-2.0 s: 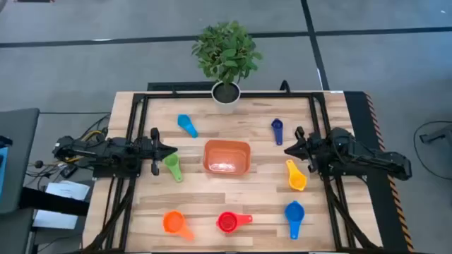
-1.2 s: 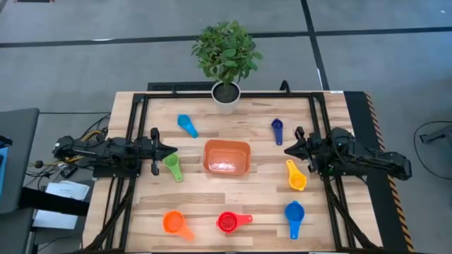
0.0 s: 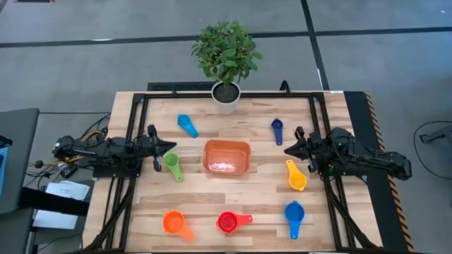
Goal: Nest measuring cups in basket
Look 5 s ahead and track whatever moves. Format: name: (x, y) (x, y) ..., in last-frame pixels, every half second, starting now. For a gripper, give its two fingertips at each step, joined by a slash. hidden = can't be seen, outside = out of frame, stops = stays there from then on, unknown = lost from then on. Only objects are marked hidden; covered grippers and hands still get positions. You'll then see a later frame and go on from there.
robot's left gripper: (177, 144)/(177, 144) (173, 134)/(173, 134) (175, 134)/(175, 134) (183, 152)/(183, 152) (178, 156)/(178, 158) (179, 159)/(180, 163) (190, 169)/(191, 172) (175, 182)/(175, 187) (163, 192)/(162, 197) (161, 191)/(160, 197) (162, 199)/(162, 205)
robot's right gripper: (284, 153)/(284, 151) (283, 149)/(283, 147) (287, 127)/(287, 127) (287, 122)/(287, 122) (264, 143)/(265, 143) (233, 181)/(235, 178) (222, 205)/(223, 197) (199, 209)/(202, 203) (195, 215)/(198, 209) (212, 220)/(214, 212) (224, 222)/(226, 214)

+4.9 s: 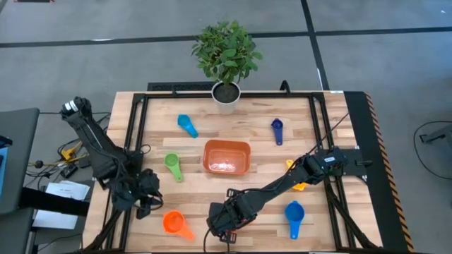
red measuring cup: (232, 222) (232, 222) (232, 222) (232, 222) (232, 222) (229, 223) (225, 224) (206, 222) (182, 219) stops
robot's right gripper: (225, 222)/(226, 214) (222, 219)/(225, 211) (228, 221)/(230, 213) (226, 217)/(229, 210) (225, 215)/(228, 206) (225, 212)/(228, 204) (223, 213)/(225, 209) (205, 217)/(206, 216) (176, 210)/(177, 209) stops

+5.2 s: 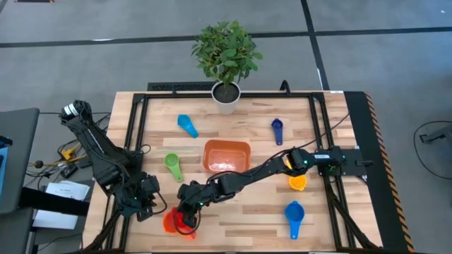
robot's left gripper: (156, 200)/(157, 206) (155, 200)/(157, 206) (157, 199)/(159, 204) (158, 198)/(160, 203) (158, 198)/(160, 203) (157, 200)/(158, 205) (157, 231)/(157, 235) (166, 239)/(166, 240) (171, 244)/(171, 244) (179, 238)/(179, 238) (186, 233)/(186, 233)
robot's right gripper: (178, 211)/(178, 210) (177, 210)/(177, 208) (177, 213)/(178, 211) (177, 214)/(177, 212) (176, 215)/(177, 210) (176, 208)/(180, 203) (195, 212)/(198, 207) (198, 218)/(201, 213) (198, 218)/(201, 214) (200, 222)/(203, 218) (198, 227)/(200, 222)

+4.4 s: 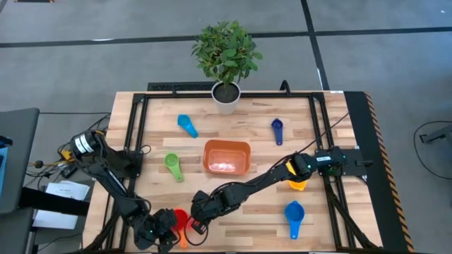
orange measuring cup: (179, 227) (183, 223) (186, 219) stops
large blue measuring cup: (295, 217) (295, 217) (295, 217) (295, 217) (295, 217) (295, 217) (295, 217) (295, 217) (292, 218) (279, 216) (261, 211)
robot's left gripper: (177, 240)/(177, 240) (185, 233)/(185, 233) (185, 234)/(185, 234) (174, 238)/(174, 238) (171, 193)/(171, 193) (194, 171)/(194, 171) (194, 170)/(196, 174) (194, 170)/(195, 175) (193, 174)/(194, 179) (192, 174)/(193, 179) (187, 175)/(188, 180)
robot's right gripper: (199, 220)/(203, 215) (198, 226)/(201, 222) (197, 229)/(200, 225) (200, 223)/(202, 218) (216, 195)/(217, 189) (257, 187)/(259, 181) (284, 208)/(289, 204) (295, 213)/(306, 208) (295, 211)/(303, 208) (290, 208)/(291, 208) (268, 202)/(268, 202)

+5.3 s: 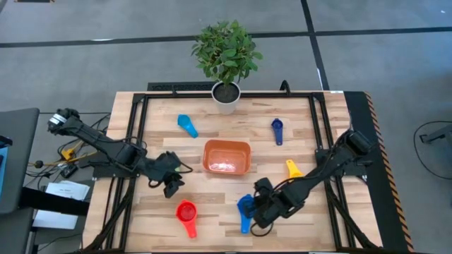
large blue measuring cup: (246, 212) (228, 211) (212, 207) (197, 202) (191, 197) (186, 188) (180, 191) (180, 212) (185, 217) (187, 218) (185, 222)
robot's left gripper: (183, 179)/(185, 184) (179, 181)/(181, 187) (173, 176)/(173, 181) (170, 175)/(171, 181) (170, 173)/(170, 179) (171, 170)/(172, 175) (171, 167)/(172, 173) stops
robot's right gripper: (254, 203)/(254, 203) (232, 205)/(232, 205) (220, 196)/(220, 195) (206, 192)/(206, 192) (197, 184)/(197, 184) (195, 176)/(195, 176) (188, 185)/(188, 185) (185, 203)/(186, 203) (190, 204)/(190, 204) (190, 206)/(191, 205) (188, 212)/(189, 211)

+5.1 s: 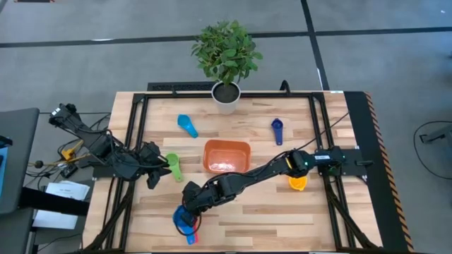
robot's left gripper: (171, 166)/(172, 172) (171, 166)/(172, 171) (171, 166)/(172, 171) (170, 166)/(172, 171) (171, 164)/(173, 169) (173, 161)/(175, 165) (175, 160)/(178, 164) (176, 161)/(178, 165) (177, 153)/(180, 157) stops
robot's right gripper: (188, 212)/(188, 211) (191, 214)/(191, 213) (194, 214)/(198, 210) (207, 196)/(213, 190) (236, 187)/(241, 181) (233, 211)/(237, 206) (245, 182)/(248, 179) (261, 177)/(262, 177) (291, 175)/(299, 173) (298, 170)/(303, 166) (299, 176)/(303, 173)

